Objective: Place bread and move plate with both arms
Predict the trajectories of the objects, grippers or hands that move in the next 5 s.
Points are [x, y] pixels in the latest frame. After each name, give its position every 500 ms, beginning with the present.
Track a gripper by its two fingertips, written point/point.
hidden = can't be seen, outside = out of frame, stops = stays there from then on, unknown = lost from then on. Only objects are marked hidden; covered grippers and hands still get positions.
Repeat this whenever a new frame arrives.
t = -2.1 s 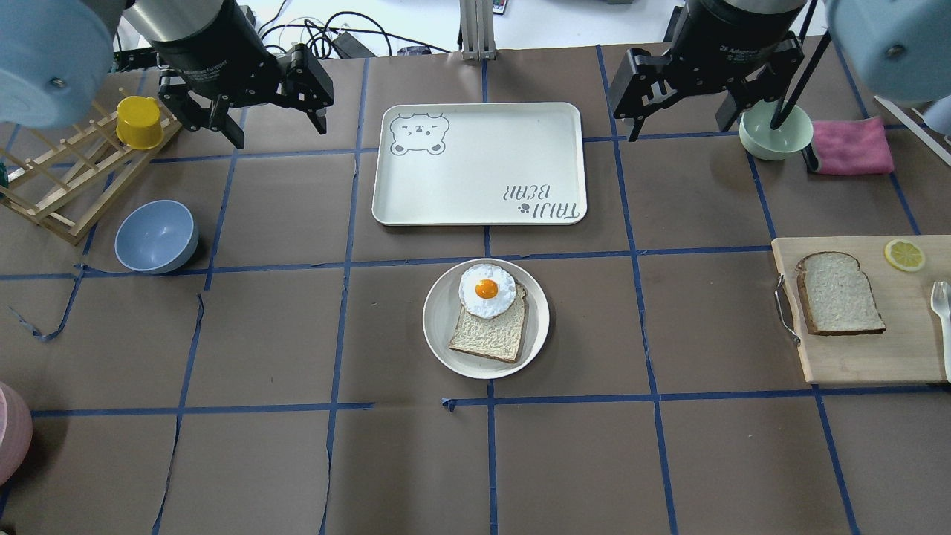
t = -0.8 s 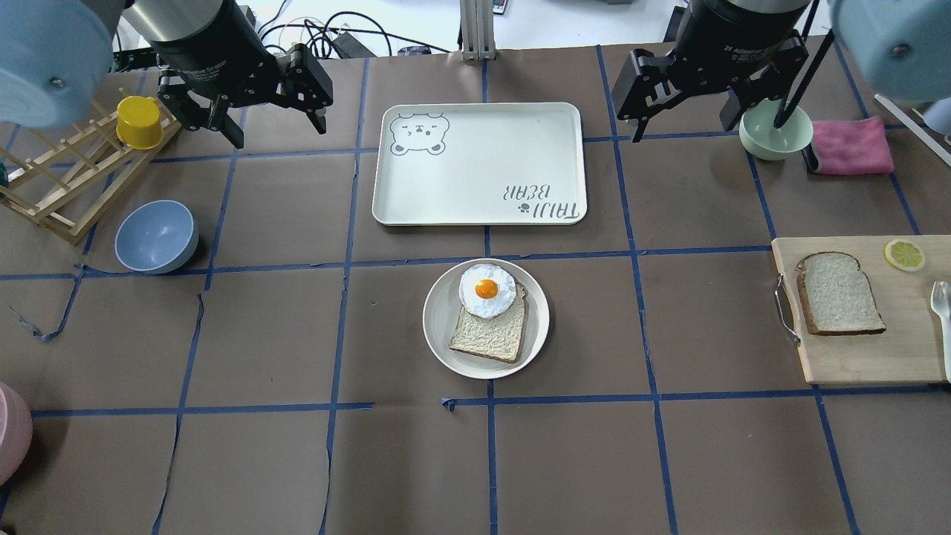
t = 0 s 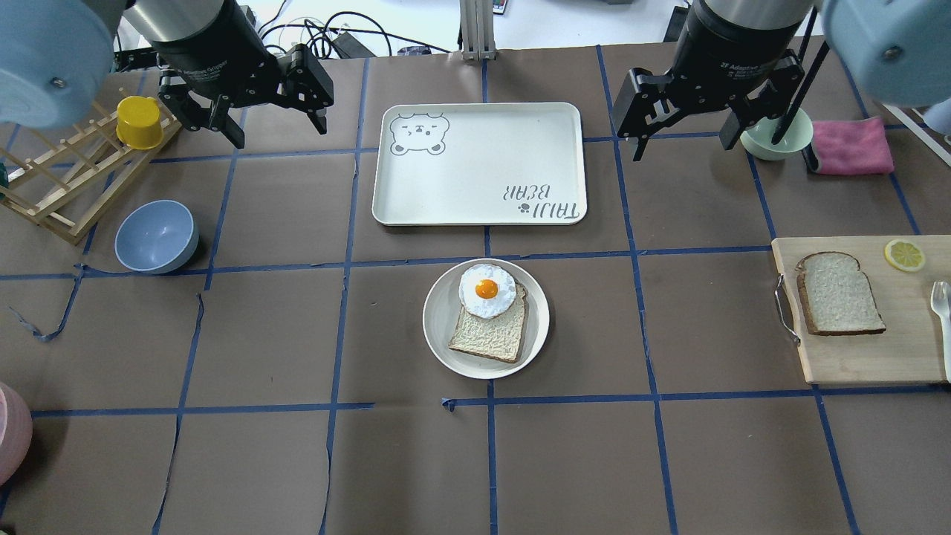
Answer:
bread slice with dark crust: [840, 294] [840, 294] [840, 294] [840, 294] [840, 294] [840, 294] [843, 294] [860, 294] [868, 294] stops
robot's right gripper: [633, 153]/[713, 144] [652, 152]/[732, 145] [730, 180]/[809, 176] [780, 248]/[845, 249] [779, 278]/[834, 276] [780, 282]/[832, 279] [786, 285]/[822, 283] [807, 284]/[813, 284] [814, 286]/[816, 286] [810, 284]/[822, 283] [804, 285]/[829, 282]

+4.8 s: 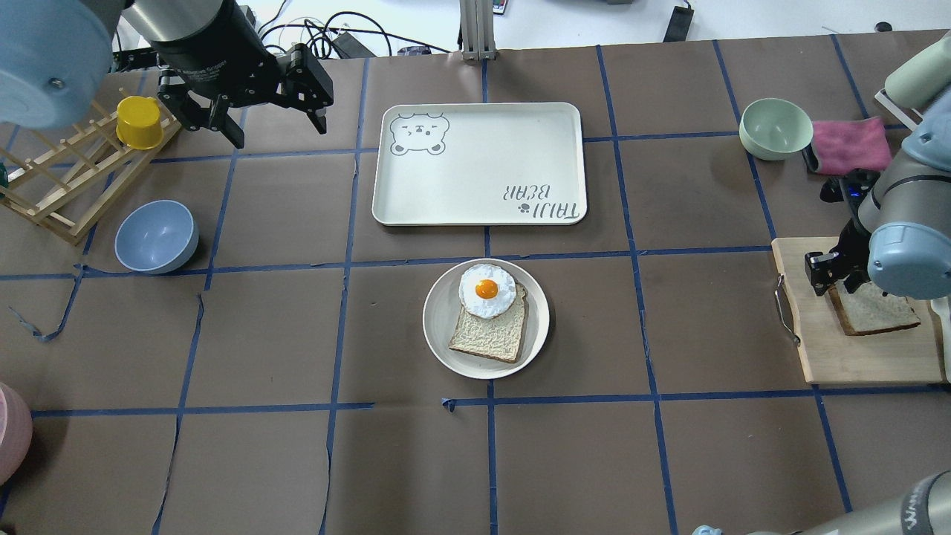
bread slice with dark crust: [869, 294] [870, 295] [874, 296] [884, 299] [892, 299] [893, 292] [889, 280] [780, 279] [651, 280] [523, 296] [499, 308]
robot's right gripper: [802, 284]/[830, 281] [812, 286]/[831, 284] [819, 288]/[838, 286] [833, 291]/[847, 289] [837, 290]/[842, 289] [844, 285]/[847, 284] [838, 263]/[841, 262] [771, 227]/[774, 226] [599, 253]/[601, 254] [496, 271]/[499, 272] [474, 282]/[475, 282]

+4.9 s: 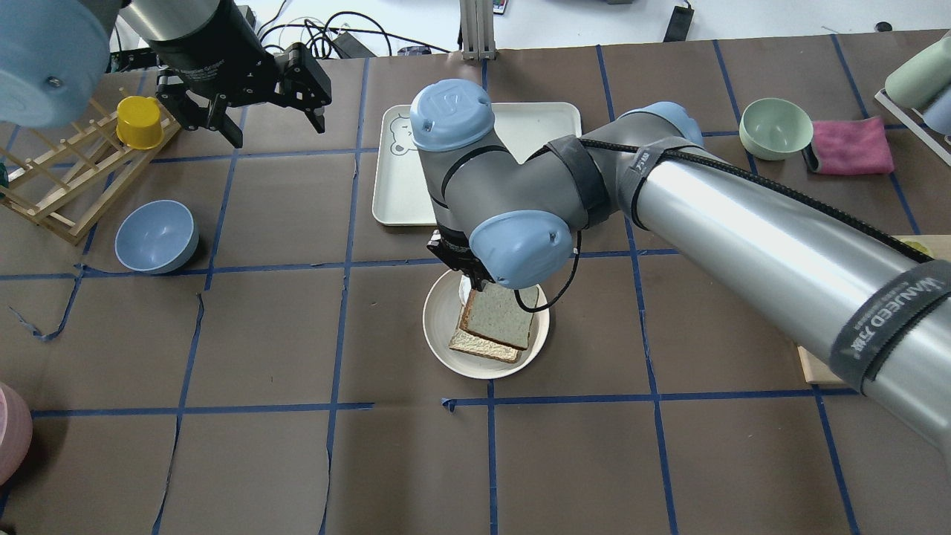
robot's left gripper: [241, 141]/[317, 127] [241, 141]/[316, 126] [241, 140]/[316, 125] [240, 140]/[315, 125] [239, 140]/[315, 126] [238, 141]/[314, 126] [266, 181]/[336, 167] [331, 261]/[390, 248] [375, 311]/[425, 297] [393, 323]/[429, 314] [410, 317]/[414, 317]
robot's right gripper: [475, 280]/[477, 281] [473, 285]/[475, 286] [473, 287]/[475, 288] [468, 290]/[470, 291] [461, 286]/[475, 292] [457, 246]/[508, 256] [538, 185]/[602, 180] [596, 141]/[665, 122] [619, 133]/[694, 117] [634, 133]/[710, 116] [635, 133]/[711, 117]

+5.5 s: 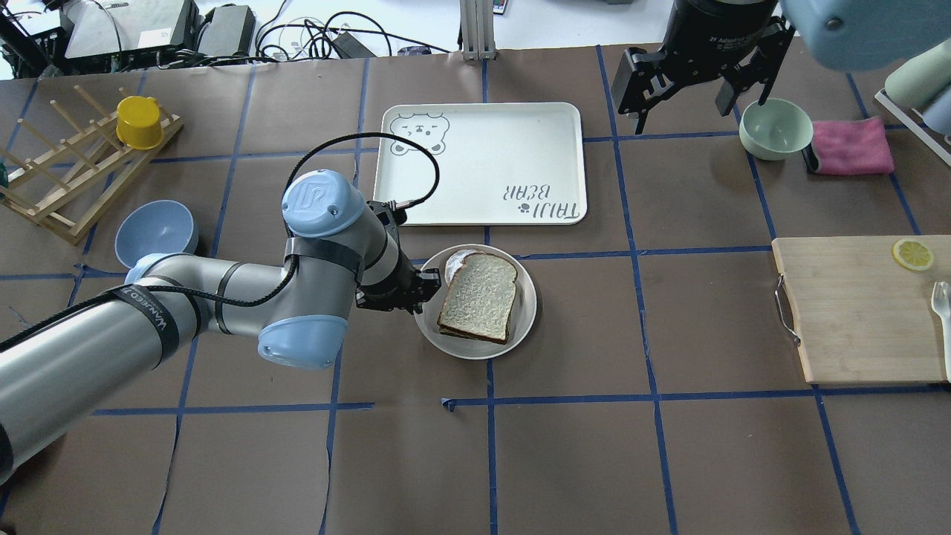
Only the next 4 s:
bread slice with dark crust: [478, 296] [472, 219] [469, 165] [473, 161] stops
round white plate: [474, 302] [467, 226] [464, 174] [469, 169] stops
bread slice with light crust: [477, 303] [472, 227] [469, 174] [473, 169] stops
fried egg: [473, 275] [464, 202] [459, 151] [463, 148] stops
robot's left gripper: [405, 295]/[408, 294] [396, 228]/[398, 226] [400, 178]/[402, 177] [406, 174]/[408, 173] [395, 171]/[414, 162] [351, 172]/[404, 148] [265, 204]/[339, 187] [226, 200]/[305, 195] [232, 192]/[310, 184]

